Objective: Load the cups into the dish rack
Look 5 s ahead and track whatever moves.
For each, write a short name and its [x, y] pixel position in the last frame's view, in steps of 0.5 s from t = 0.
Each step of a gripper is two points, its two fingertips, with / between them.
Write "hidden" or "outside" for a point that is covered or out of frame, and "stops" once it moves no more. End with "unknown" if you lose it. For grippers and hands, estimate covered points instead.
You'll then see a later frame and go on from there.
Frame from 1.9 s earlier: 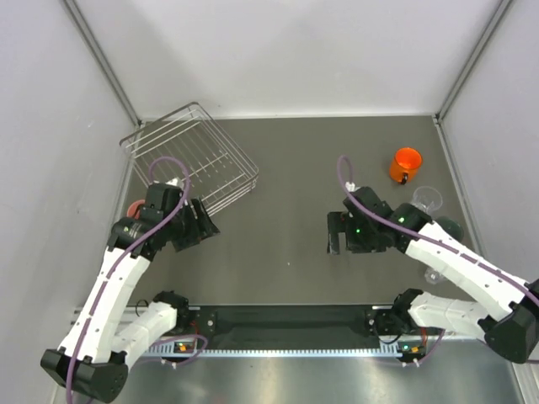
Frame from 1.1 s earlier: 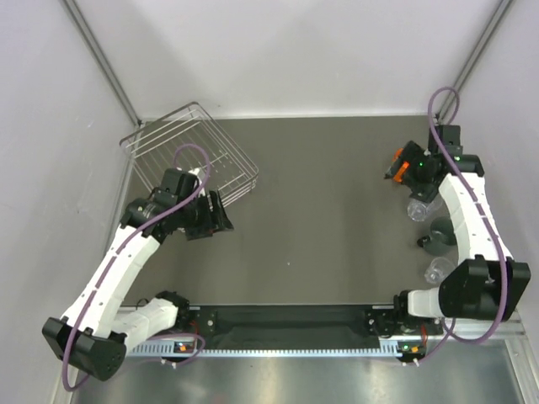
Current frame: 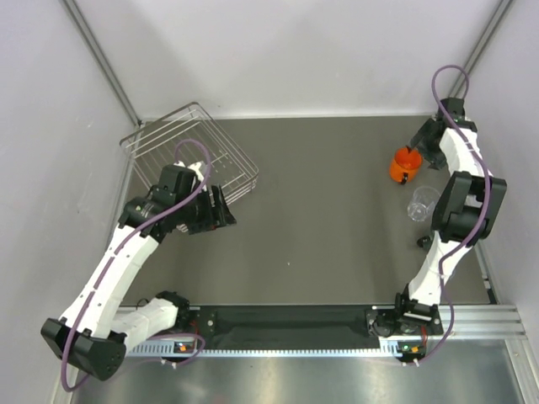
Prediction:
orange mug: [405, 165] [405, 165] [395, 156] [349, 143] [289, 163] [273, 155] [267, 153] [262, 150] [251, 153] [231, 146] [205, 135]
robot's left gripper: [216, 227]/[235, 222] [220, 227]/[238, 222] [227, 226]/[244, 221] [244, 216]/[259, 207] [258, 200]/[267, 190] [266, 192]/[269, 184] [269, 182]/[272, 176] [270, 177]/[272, 173] [262, 180]/[262, 178] [243, 173]/[245, 172] [211, 157]/[214, 156]
robot's right gripper: [411, 154]/[429, 166] [409, 162]/[420, 170] [406, 164]/[407, 165] [358, 153]/[359, 154] [297, 171]/[298, 171] [280, 161]/[280, 162] [268, 164]/[268, 165] [264, 160]/[264, 161] [254, 163]/[254, 165] [291, 173]/[299, 181] [348, 195]/[362, 198]

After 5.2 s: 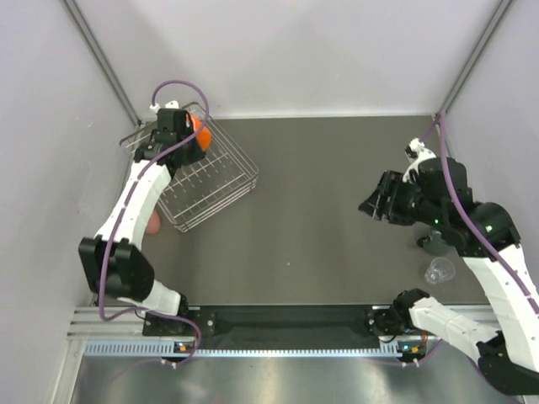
robot's left gripper: [199, 155]/[202, 153] [203, 144]/[205, 143] [197, 142]/[200, 141] [193, 142]/[196, 141] [194, 146]/[197, 146] [194, 148]/[198, 146] [186, 147]/[201, 141] [180, 133]/[196, 126] [177, 168]/[194, 160] [205, 196]/[220, 192] [206, 202]/[225, 204]
robot's right gripper: [362, 206]/[378, 209] [382, 221]/[400, 223] [392, 219]/[412, 222] [397, 219]/[416, 225] [399, 218]/[418, 225] [398, 218]/[418, 224] [398, 217]/[417, 223] [389, 212]/[409, 215] [356, 194]/[374, 198] [400, 179]/[410, 191] [458, 201]/[462, 215]

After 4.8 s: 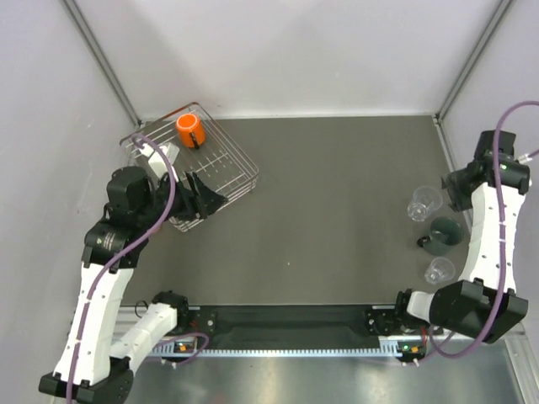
dark grey mug: [442, 236] [442, 236] [442, 236] [443, 234] [444, 233] [444, 233] [443, 234] [442, 236] [464, 190] [369, 127] [314, 124]
robot's left gripper: [210, 199]/[226, 198] [203, 202]/[224, 207] [208, 201]/[230, 206] [209, 192]/[232, 198] [210, 191]/[232, 196] [212, 192]/[233, 198] [212, 193]/[234, 198] [213, 191]/[234, 197] [213, 179]/[235, 181] [243, 176]/[256, 173] [255, 146]/[261, 153]
robot's right gripper: [447, 191]/[452, 204] [456, 212]/[457, 225] [455, 218]/[453, 231] [446, 226]/[443, 237] [447, 221]/[444, 232] [455, 206]/[452, 222] [443, 221]/[441, 231] [440, 224]/[440, 226] [463, 172]/[464, 174] [367, 110]/[367, 112] [292, 100]/[291, 102]

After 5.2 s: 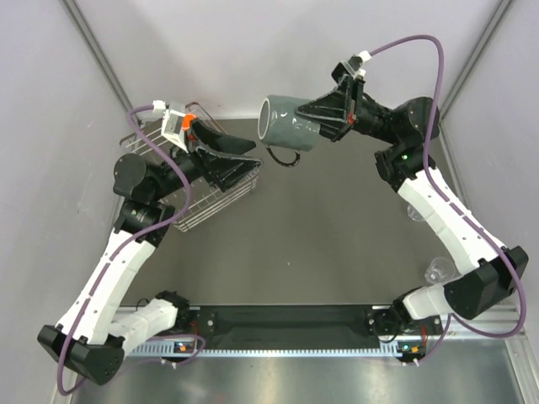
dark grey mug: [289, 125] [291, 135] [283, 129] [277, 124] [275, 127] [268, 123] [228, 109] hidden [152, 144] [154, 152] [154, 152]
robot's left gripper: [255, 142]/[261, 158] [275, 148]/[278, 166] [289, 148]/[293, 159] [292, 147]/[297, 156] [285, 149]/[287, 153] [283, 150]/[285, 153] [218, 129]/[223, 128] [171, 140]/[175, 138] [166, 159]/[168, 157] [167, 167]/[170, 165] [168, 168]/[170, 166]
robot's right gripper: [295, 111]/[294, 113] [297, 125]/[296, 127] [288, 120]/[287, 121] [281, 116]/[281, 117] [279, 118]/[278, 119] [283, 117]/[274, 130] [338, 155]/[351, 168] [365, 193]/[388, 198] [370, 201]/[394, 203] [366, 201]/[390, 203] [365, 200]/[389, 202]

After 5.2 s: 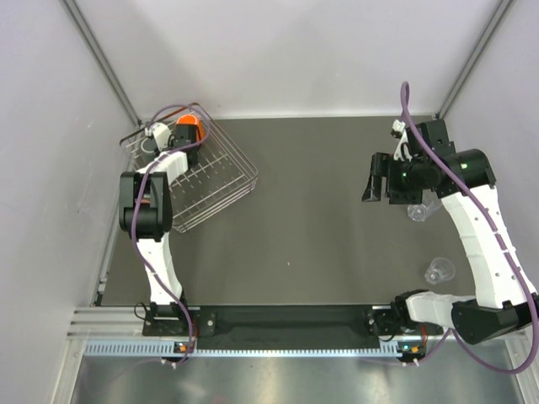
robot's left gripper: [167, 167]/[169, 165] [164, 163]/[166, 161] [158, 165]/[160, 162] [157, 169]/[164, 159] [156, 166]/[170, 148] [182, 143]/[202, 121] [190, 171]/[211, 155] [193, 192]/[218, 191] [184, 203]/[212, 208] [187, 202]/[216, 208] [186, 197]/[216, 205]
robot's right gripper: [365, 199]/[389, 201] [364, 199]/[388, 201] [365, 199]/[389, 201] [364, 197]/[388, 199] [365, 191]/[389, 193] [364, 181]/[388, 185] [362, 180]/[384, 190] [423, 209]/[434, 230] [449, 240]/[453, 260] [442, 250]/[446, 269] [435, 259]/[438, 278]

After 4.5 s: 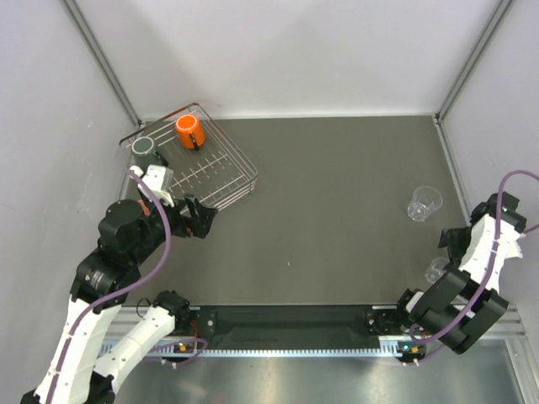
small clear glass: [440, 270] [440, 270] [442, 272] [442, 273] [442, 273] [442, 272] [436, 262] [394, 216] [348, 164] [307, 116] [296, 118]
robot's left gripper: [187, 202]/[216, 208] [186, 197]/[216, 205] [179, 198]/[210, 206] [186, 194]/[217, 204] [188, 190]/[219, 200] [191, 190]/[221, 200] [191, 188]/[221, 200] [204, 184]/[232, 193] [247, 154]/[264, 149] [265, 117]/[268, 115] [283, 112]/[286, 113]
robot's right gripper: [442, 250]/[446, 269] [435, 259]/[438, 278] [438, 256]/[441, 274] [439, 238]/[444, 261] [441, 235]/[448, 263] [436, 245]/[442, 270] [436, 251]/[436, 252] [403, 215]/[403, 215] [313, 130]/[313, 130] [324, 117]/[324, 117] [311, 119]/[311, 119]

